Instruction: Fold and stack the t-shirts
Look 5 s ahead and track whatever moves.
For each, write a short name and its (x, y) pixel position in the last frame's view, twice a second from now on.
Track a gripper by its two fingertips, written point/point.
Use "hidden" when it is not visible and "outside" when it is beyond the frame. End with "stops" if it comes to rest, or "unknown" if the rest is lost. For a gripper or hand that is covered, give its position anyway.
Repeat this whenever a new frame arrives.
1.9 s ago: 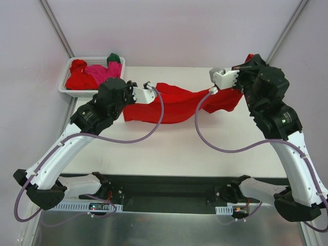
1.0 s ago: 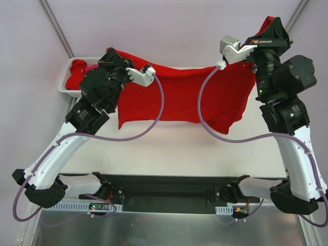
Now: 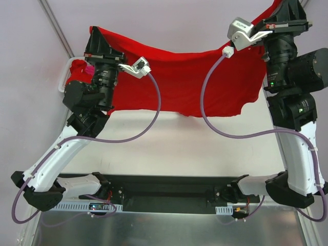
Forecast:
red t-shirt: (193, 76) (192, 89) (191, 102) (178, 99) (174, 95) (180, 43) (188, 59) (183, 94) (179, 111) (175, 85) (176, 52)
robot's left gripper: (95, 26)/(95, 27) (64, 36)/(65, 36) (47, 62)/(48, 62) (48, 36)/(49, 37) (115, 27)/(115, 28) (112, 7)/(112, 8) (62, 38)/(63, 39) (73, 38)/(74, 38) (98, 54)/(98, 55) (106, 47)/(106, 47) outside
robot's right gripper: outside outside outside outside (249, 16)/(249, 16) (258, 4)/(258, 4) (326, 26)/(326, 26) (323, 17)/(323, 17) (267, 31)/(267, 31) (253, 27)/(253, 27) outside

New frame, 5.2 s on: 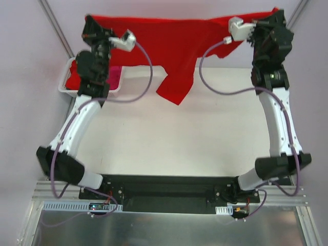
red t-shirt: (177, 44) (173, 56) (169, 68) (165, 80) (182, 51) (189, 71) (178, 96) (176, 118) (179, 118) (181, 102) (186, 104)
robot's left gripper: (88, 15)/(89, 16) (90, 53)/(90, 53) (69, 32)/(70, 33) (104, 14)/(105, 15) (114, 4)/(114, 5) (109, 49)/(110, 50) (54, 20)/(55, 21) (111, 61)/(112, 62) (116, 56)/(116, 56) (131, 46)/(131, 46) (128, 38)/(131, 56)
robot's right gripper: (281, 9)/(281, 9) (299, 56)/(299, 56) (309, 42)/(309, 42) (258, 24)/(258, 24) (259, 15)/(259, 15) (291, 43)/(291, 43) (316, 53)/(316, 53) (281, 70)/(281, 70) (262, 64)/(262, 64) (261, 51)/(261, 51) (261, 56)/(267, 38)

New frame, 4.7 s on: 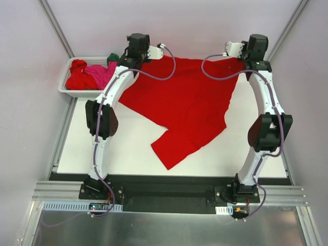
red t-shirt: (183, 100) (189, 109) (190, 110) (190, 110) (190, 110) (190, 110) (190, 110) (190, 110) (191, 110) (194, 113) (197, 115)
robot's left gripper: (131, 37)/(133, 52) (121, 44)/(125, 63) (123, 70)/(130, 90) (121, 73)/(129, 90) (123, 79)/(131, 94) (126, 79)/(132, 94) (126, 83)/(131, 98) (112, 62)/(122, 79) (93, 64)/(106, 84) (95, 66)/(108, 86) (102, 65)/(115, 84)
robot's right gripper: (259, 51)/(261, 45) (266, 57)/(275, 39) (256, 58)/(268, 40) (219, 106)/(228, 88) (222, 133)/(229, 117) (191, 133)/(195, 120) (191, 151)/(194, 139) (189, 149)/(193, 138) (188, 145)/(193, 134) (201, 156)/(206, 146) (210, 152)/(216, 141)

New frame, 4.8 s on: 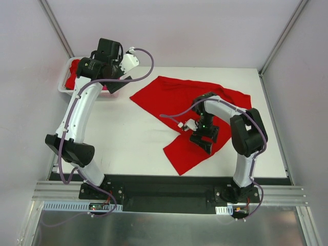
red t-shirt: (197, 115) (197, 115) (197, 115) (200, 123) (200, 124) (200, 124) stops
robot's left gripper: (100, 66)/(113, 85) (104, 65)/(116, 84) (103, 68)/(115, 86) (105, 68)/(117, 86) (104, 68)/(117, 86) (125, 84)/(134, 99) (132, 98)/(139, 111) (146, 100)/(152, 114) (142, 107)/(148, 120) (141, 111)/(148, 123) (139, 122)/(147, 132)
robot's right gripper: (209, 154)/(214, 143) (205, 144)/(211, 133) (199, 148)/(206, 140) (206, 156)/(213, 150) (220, 155)/(228, 148) (218, 133)/(226, 124) (228, 120)/(240, 109) (226, 124)/(237, 114) (226, 129)/(237, 118) (225, 131)/(236, 121) (224, 135)/(234, 125)

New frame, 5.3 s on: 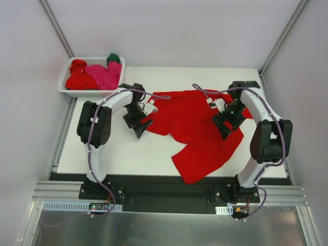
red t-shirt: (201, 127) (200, 127) (200, 127) (199, 127) (199, 127) (200, 127) (200, 128) (209, 128) (217, 128) (224, 128) (224, 128)
robot's left gripper: (131, 128)/(139, 138) (126, 114)/(135, 125) (127, 105)/(136, 118) (129, 107)/(137, 120) (128, 109)/(137, 122) (128, 109)/(137, 122) (128, 109)/(137, 122) (128, 109)/(137, 122) (129, 109)/(138, 122) (129, 109)/(138, 122) (140, 105)/(148, 118)
robot's right gripper: (224, 139)/(233, 131) (235, 143)/(247, 138) (236, 141)/(250, 137) (233, 131)/(248, 130) (237, 132)/(247, 132) (241, 134)/(245, 134) (243, 137)/(243, 137) (258, 131)/(258, 131) (267, 126)/(267, 126) (273, 119)/(273, 119) (262, 123)/(279, 120)

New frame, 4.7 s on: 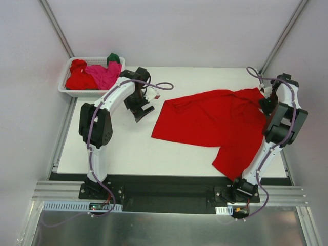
red t-shirt: (224, 128) (224, 128) (224, 128) (224, 128) (224, 128) (224, 128) (224, 128) (224, 128) (221, 129) (217, 130) (213, 131)
robot's left gripper: (129, 109)/(138, 122) (150, 111)/(157, 124) (150, 126)/(156, 140) (150, 124)/(156, 138) (150, 126)/(157, 141) (153, 133)/(156, 140) (154, 133)/(158, 143) (151, 133)/(156, 142) (154, 137)/(154, 139) (152, 137)/(153, 138) (138, 143)/(138, 144)
robot's right gripper: (267, 121)/(278, 119) (267, 113)/(286, 110) (263, 119)/(282, 117) (260, 122)/(278, 120) (259, 124)/(276, 122) (257, 125)/(275, 124) (257, 126)/(274, 125) (256, 129)/(273, 128) stops

